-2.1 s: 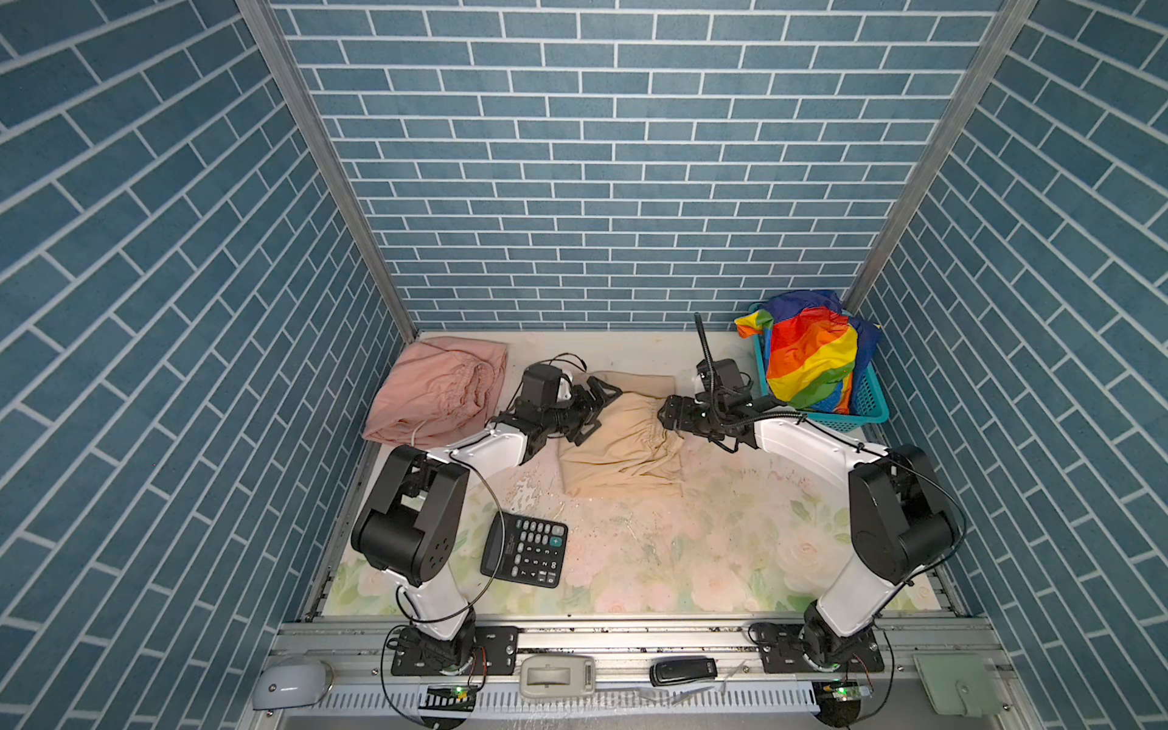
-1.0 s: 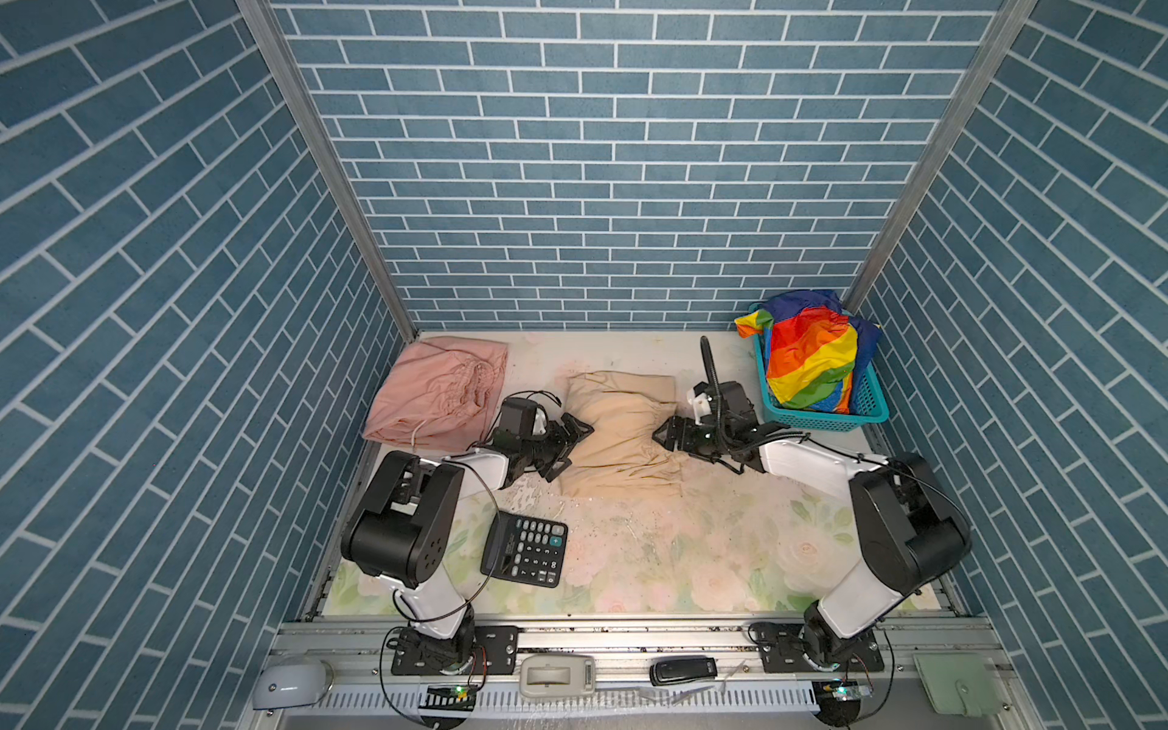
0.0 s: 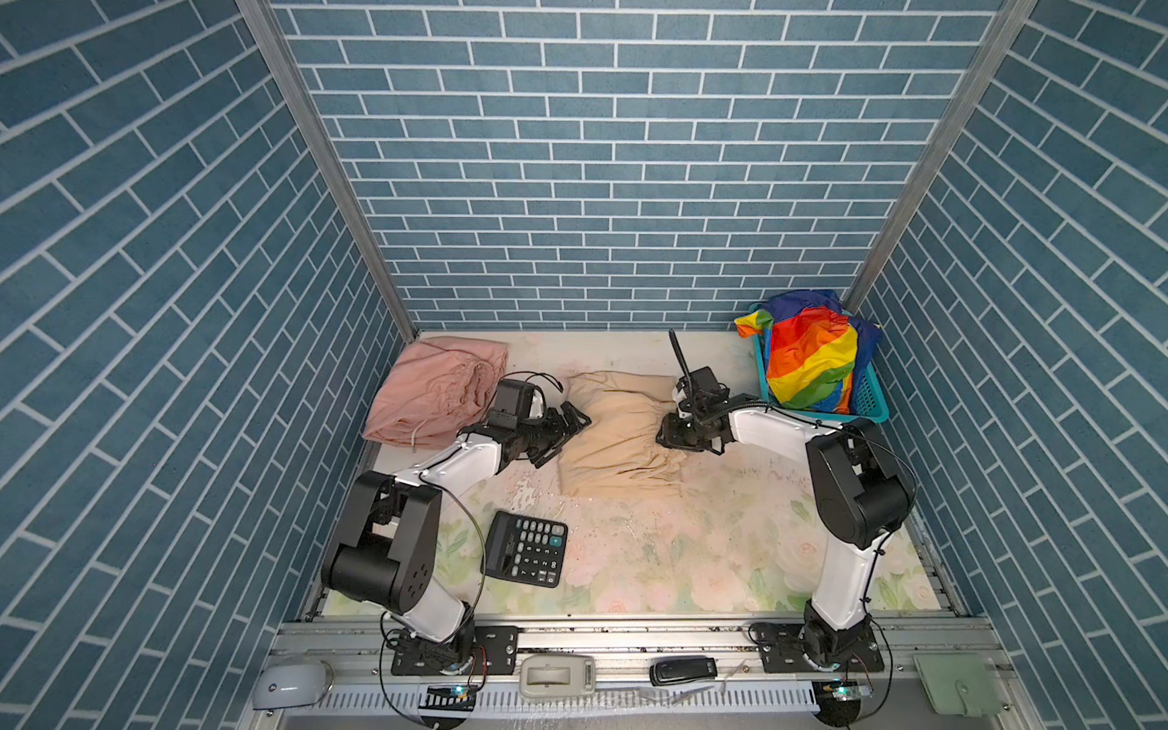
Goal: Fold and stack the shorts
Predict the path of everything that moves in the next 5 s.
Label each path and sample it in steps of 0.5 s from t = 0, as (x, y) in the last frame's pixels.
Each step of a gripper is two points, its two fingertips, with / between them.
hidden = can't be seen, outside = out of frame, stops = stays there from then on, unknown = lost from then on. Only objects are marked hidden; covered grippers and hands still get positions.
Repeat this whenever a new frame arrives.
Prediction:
robot's left gripper: (562, 447)/(590, 421) (560, 451)/(588, 425) (547, 443)/(573, 416) (547, 449)/(573, 421) (548, 449)/(574, 422) (549, 450)/(575, 423) (549, 450)/(575, 423) (555, 451)/(582, 424) (558, 438)/(591, 419) (562, 446)/(586, 436) (562, 421)/(564, 421)
robot's right gripper: (656, 440)/(673, 442) (657, 433)/(660, 433) (638, 416)/(643, 416) (664, 450)/(676, 448) (659, 437)/(674, 435) (665, 441)/(667, 440) (636, 421)/(638, 420) (656, 444)/(666, 444) (681, 415)/(721, 420) (683, 429)/(721, 434) (678, 424)/(715, 430)

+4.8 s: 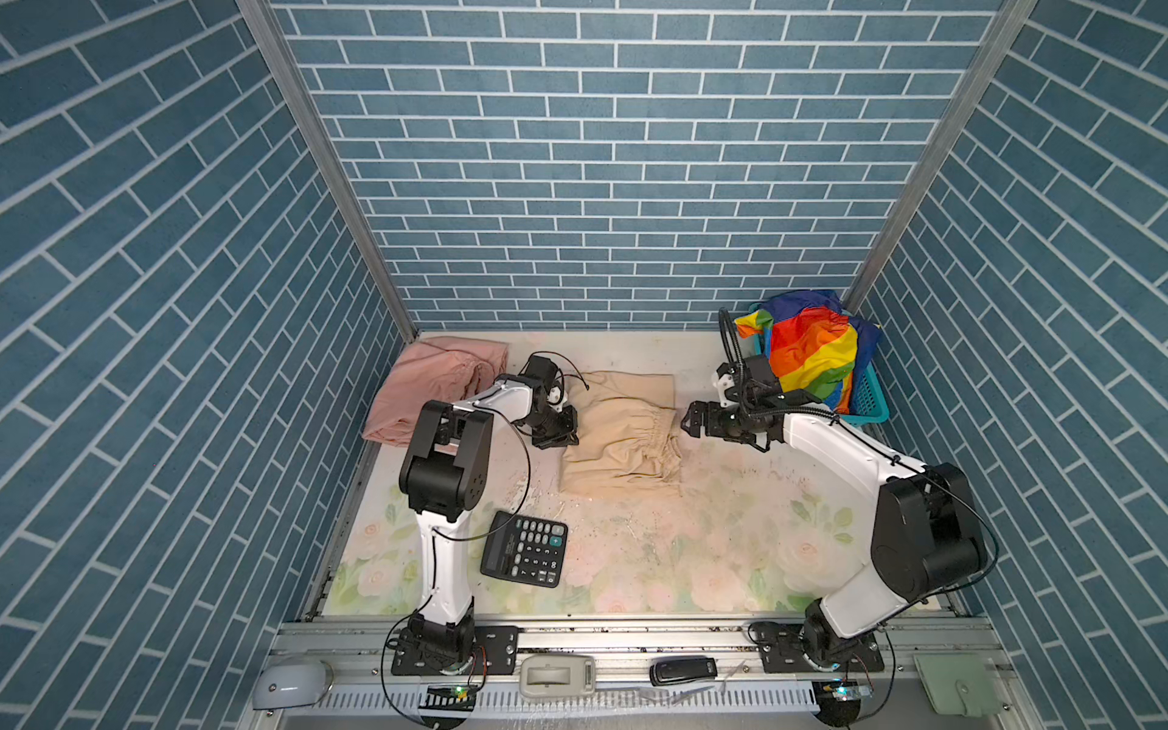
beige shorts: (620, 434) (558, 410) (492, 394) (461, 387) (449, 388) stops
rainbow striped shorts: (810, 349) (810, 349) (810, 349) (810, 349) (810, 349) (810, 349) (810, 349) (810, 349) (794, 328) (730, 347) (650, 402)
robot's left gripper: (576, 443)/(577, 442) (515, 375)/(517, 375) (466, 363)/(469, 363) (435, 347)/(437, 348) (397, 361)/(399, 361) (371, 369)/(419, 368) (572, 312)/(613, 336) (623, 343)/(657, 372) (617, 344)/(654, 370) (527, 338)/(575, 346) (519, 373)/(566, 377)
robot's right gripper: (682, 425)/(720, 430) (655, 424)/(691, 429) (610, 413)/(643, 414) (600, 407)/(632, 408) (601, 415)/(633, 418) (645, 391)/(681, 395) (794, 351)/(833, 372) (804, 367)/(822, 376) (806, 324)/(807, 325) (680, 250)/(680, 250) (641, 409)/(675, 416)

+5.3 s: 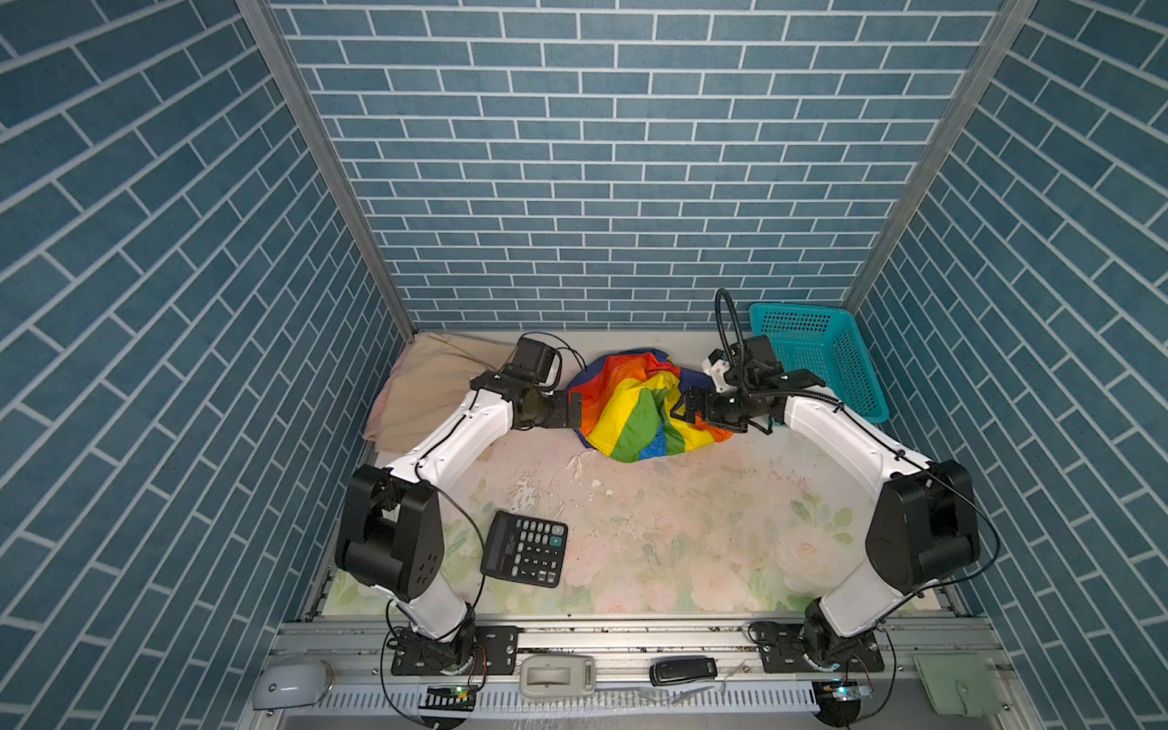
rainbow striped shorts: (646, 405) (648, 401) (648, 392) (654, 391) (654, 389) (645, 387) (629, 377) (654, 380) (662, 385) stops
robot's left gripper: (536, 416)/(580, 415) (541, 430)/(584, 425) (507, 427)/(548, 413) (522, 430)/(559, 413) (532, 441)/(569, 424) (560, 452)/(596, 436) (570, 459)/(602, 438) (607, 451)/(623, 418) (644, 428)/(644, 394) (639, 412)/(632, 383) (640, 422)/(629, 393)
robot's right gripper: (670, 415)/(706, 422) (629, 447)/(644, 450) (613, 315)/(616, 316) (595, 368)/(599, 370) (632, 381)/(665, 391) (676, 446)/(711, 457) (666, 423)/(672, 424) (676, 375)/(677, 375) (679, 384)/(680, 384) stops

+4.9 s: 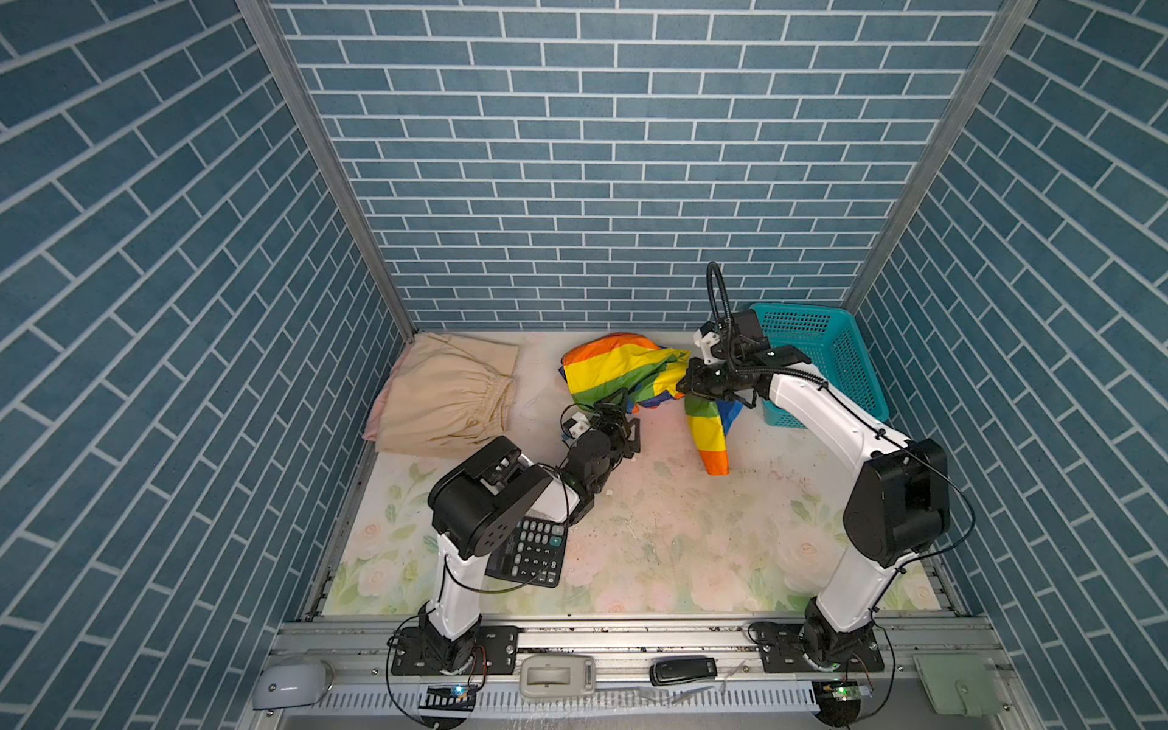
rainbow striped shorts: (662, 387) (662, 389) (662, 389) (657, 394) (657, 411) (650, 411) (642, 410) (642, 409) (644, 398) (627, 376) (634, 325)
robot's left gripper: (636, 419)/(626, 390) (643, 411)/(632, 387) (630, 392)/(629, 391) (608, 343)/(608, 342) (606, 345)/(607, 344) (593, 342)/(593, 341) (591, 340)/(591, 339) (589, 341)/(590, 340) (586, 346)/(587, 345) (587, 348)/(587, 347) (548, 275)/(549, 274)
robot's right gripper: (678, 387)/(679, 387) (679, 392)/(680, 393) (681, 391)/(682, 391) (686, 409)/(715, 414) (681, 472)/(716, 488) (674, 487)/(704, 514) (646, 482)/(658, 523) (640, 475)/(641, 507) (662, 481)/(662, 485) (708, 412)/(708, 413) (745, 277)/(745, 278)

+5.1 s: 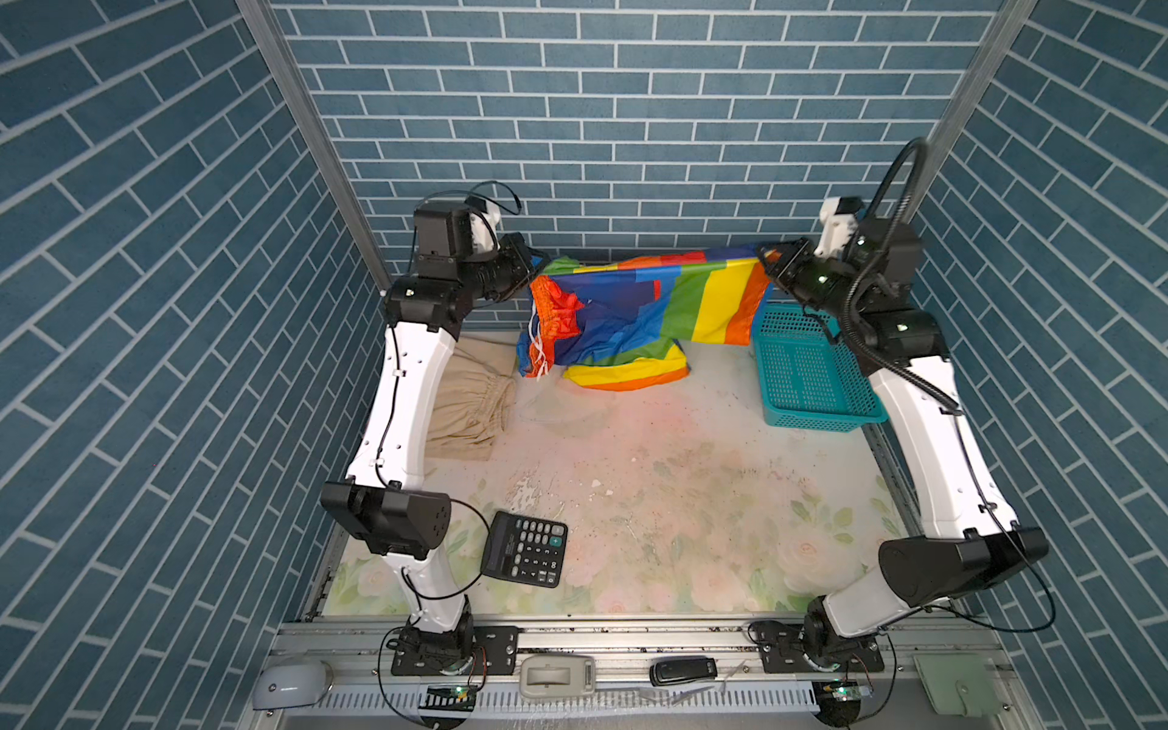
rainbow striped shorts: (637, 314) (686, 318) (662, 379) (645, 422) (639, 436) (629, 452) (618, 454) (615, 454) (613, 454) (620, 447) (622, 443)
robot's left gripper: (544, 256)/(545, 256) (531, 213)/(532, 212) (567, 345)/(568, 344) (572, 302)/(572, 301) (545, 389)/(546, 388) (527, 452)/(528, 451) (500, 452)/(514, 441) (515, 382)/(552, 366) (547, 428)/(581, 412) (551, 447)/(585, 431) (504, 411)/(545, 400)
robot's right gripper: (761, 245)/(762, 246) (868, 184)/(869, 184) (726, 302)/(726, 302) (741, 274)/(741, 275) (701, 446)/(702, 447) (681, 511)/(682, 511) (685, 533)/(705, 540) (690, 462)/(727, 479) (688, 458)/(713, 464) (709, 426)/(710, 427) (696, 408)/(729, 413)

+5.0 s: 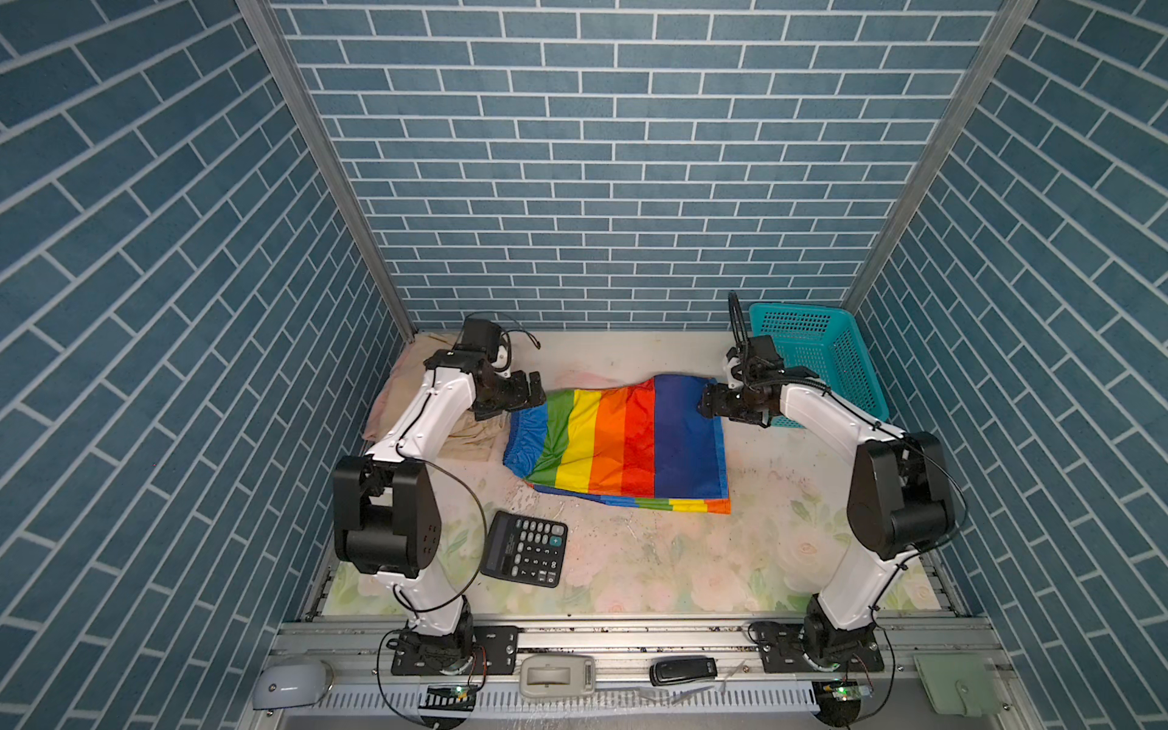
rainbow striped shorts: (622, 443) (622, 443) (626, 444) (634, 445) (638, 444) (640, 438) (641, 432) (640, 427) (628, 424) (616, 422) (628, 426)
robot's left gripper: (504, 411)/(545, 400) (504, 457)/(543, 446) (522, 456)/(536, 452) (537, 448)/(540, 447) (542, 441)/(545, 440) (553, 430)/(556, 429) (559, 427)/(562, 426) (549, 429)/(552, 428) (518, 413)/(521, 413) (546, 387)/(550, 387) (607, 398)/(611, 398)
robot's right gripper: (696, 408)/(730, 413) (688, 421)/(726, 425) (683, 421)/(720, 426) (616, 419)/(647, 426) (579, 387)/(602, 401) (598, 369)/(623, 383) (582, 472)/(610, 477) (597, 482)/(625, 488) (668, 428)/(700, 443) (661, 437)/(692, 452) (656, 433)/(684, 449)

